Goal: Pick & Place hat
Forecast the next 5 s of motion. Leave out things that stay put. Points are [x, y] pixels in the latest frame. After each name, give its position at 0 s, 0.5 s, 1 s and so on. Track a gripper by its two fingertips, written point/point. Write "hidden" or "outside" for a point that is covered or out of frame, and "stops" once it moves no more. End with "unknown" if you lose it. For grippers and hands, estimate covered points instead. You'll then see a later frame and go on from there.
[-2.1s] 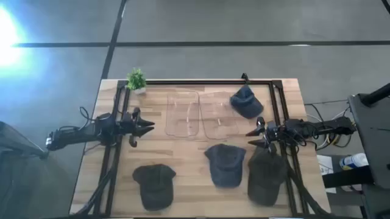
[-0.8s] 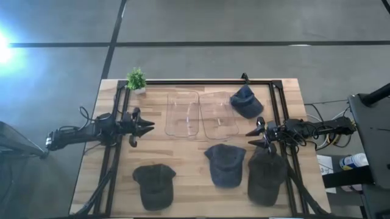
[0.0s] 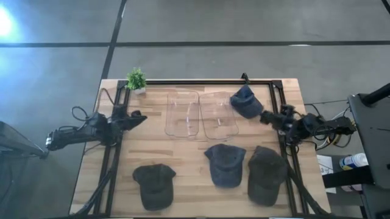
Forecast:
blue cap: [246, 102] [246, 102] [246, 102] [246, 102] [246, 101] [245, 99] [242, 98] [239, 96] [242, 90] [249, 82] [239, 93]
robot's left gripper: [150, 118]/[149, 119] [148, 104]/[147, 103] [156, 109]/[156, 108] [161, 110]/[162, 109] [169, 105]/[171, 106] [175, 99]/[177, 101] [172, 97]/[175, 99] [171, 98]/[174, 100] [171, 99]/[174, 100] [171, 98]/[174, 100] [174, 93]/[176, 95]
robot's right gripper: [264, 115]/[259, 113] [255, 104]/[254, 105] [258, 117]/[261, 120] [258, 110]/[262, 117] [255, 105]/[257, 111] [254, 106]/[255, 107] [251, 105]/[253, 108] [244, 100]/[246, 102] [244, 101]/[246, 103] [251, 89]/[251, 89] [246, 95]/[246, 95]

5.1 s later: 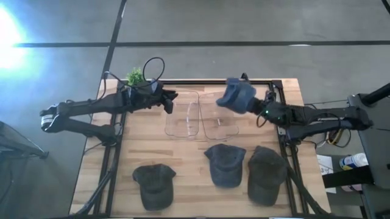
blue cap: [236, 96] [225, 100] [213, 105] [204, 108] [203, 107] [203, 110] [204, 114] stops
clear plastic bin: [183, 114] [179, 113] [175, 113] [171, 113] stops
clear plastic bin: [218, 115] [213, 114] [209, 113] [205, 112] stops
robot's left gripper: [175, 92]/[178, 94] [182, 101]/[184, 103] [184, 107]/[186, 110] [182, 106]/[183, 110] [184, 110]/[185, 113] [189, 118]/[190, 121] [191, 119]/[192, 122] [192, 124]/[192, 126] [192, 128]/[192, 130] [193, 141]/[193, 144] [189, 164]/[188, 167]
robot's right gripper: [243, 99]/[243, 99] [225, 114]/[225, 114] [212, 107]/[212, 107] [203, 112]/[203, 112] [201, 109]/[201, 109] [196, 116]/[201, 118] [215, 135]/[222, 134] [222, 186]/[230, 188] [224, 214]/[232, 212] [225, 204]/[232, 201] [229, 205]/[230, 195]

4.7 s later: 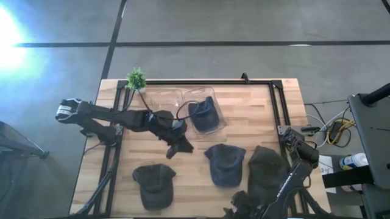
blue cap: [225, 165] [225, 165] [225, 165] [225, 162] [226, 150] [223, 144] [210, 142] [214, 100] [209, 103] [207, 105] [207, 107]
robot's left gripper: [192, 150]/[192, 153] [189, 160]/[188, 164] [187, 152]/[187, 155] [187, 151]/[187, 155] [188, 149]/[187, 152] [188, 146]/[188, 150] [183, 136]/[184, 140] [178, 110]/[180, 113] [178, 106]/[180, 110] [178, 108]/[181, 111] [180, 112]/[183, 115]
robot's right gripper: [224, 208]/[230, 202] [234, 203]/[233, 194] [233, 188]/[234, 181] [224, 185]/[224, 178] [228, 166]/[229, 161] [225, 159]/[225, 158] [222, 150]/[222, 150] [215, 110]/[215, 110] [212, 107]/[212, 107] [212, 118]/[212, 118] [210, 124]/[208, 121]

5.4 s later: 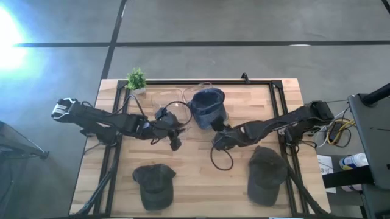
black cap: [155, 186] [155, 186] [155, 186] [173, 181] [183, 179] [190, 177] [196, 175] [197, 170] [200, 167] [201, 174] [199, 179]
robot's left gripper: [184, 125]/[185, 129] [172, 168]/[172, 171] [136, 188]/[137, 192] [161, 198]/[162, 200] [184, 174]/[184, 178] [187, 157]/[187, 161] [186, 174]/[186, 178] [182, 172]/[182, 176] [172, 148]/[173, 151] [169, 150]/[170, 152] [182, 158]/[183, 161]
robot's right gripper: [215, 130]/[211, 125] [229, 170]/[229, 162] [207, 185]/[209, 178] [203, 199]/[207, 195] [205, 203]/[211, 200] [206, 193]/[212, 193] [201, 181]/[206, 181] [202, 175]/[204, 175] [208, 164]/[208, 164] [217, 180]/[216, 180] [210, 189]/[210, 189]

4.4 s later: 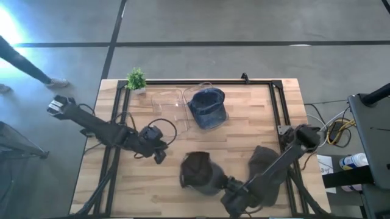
black cap: [202, 173] [200, 178] [199, 178] [199, 172] [195, 165] [187, 147] [177, 112] [171, 103] [171, 107] [174, 109] [175, 109]
robot's left gripper: [166, 144]/[168, 147] [179, 155]/[181, 157] [194, 173]/[195, 176] [191, 167]/[192, 170] [193, 164]/[194, 168] [180, 127]/[182, 131] [154, 130]/[156, 135] [150, 138]/[152, 142] [148, 139]/[150, 142] [149, 137]/[151, 140] [148, 142]/[150, 144]
robot's right gripper: [216, 179]/[216, 179] [212, 188]/[212, 188] [209, 184]/[209, 184] [207, 174]/[207, 174] [200, 169]/[200, 169] [195, 156]/[195, 156] [183, 118]/[183, 117] [174, 111]/[174, 111] [168, 117]/[170, 117] [173, 123]/[180, 120] [185, 120]/[186, 115]

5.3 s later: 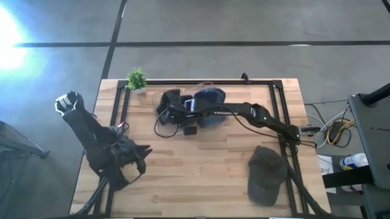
black cap: [266, 175] [266, 175] [266, 175] [266, 175] [264, 178] [239, 165] [205, 172] [203, 176] [201, 180] [200, 179] [197, 178]
robot's left gripper: [150, 146]/[152, 149] [151, 148]/[153, 150] [160, 159]/[161, 162] [160, 164]/[161, 168] [160, 166]/[161, 170] [161, 166]/[163, 170] [170, 157]/[172, 160] [171, 159]/[172, 162] [181, 173]/[182, 176] [201, 178]/[201, 182] [201, 181]/[201, 185]
robot's right gripper: [185, 119]/[184, 115] [174, 123]/[175, 117] [226, 161]/[228, 154] [256, 185]/[261, 179] [254, 184]/[260, 179] [233, 168]/[233, 168] [208, 181]/[208, 180] [218, 198]/[218, 190] [219, 197]/[220, 193] [206, 190]/[207, 185] [197, 180]/[198, 175]

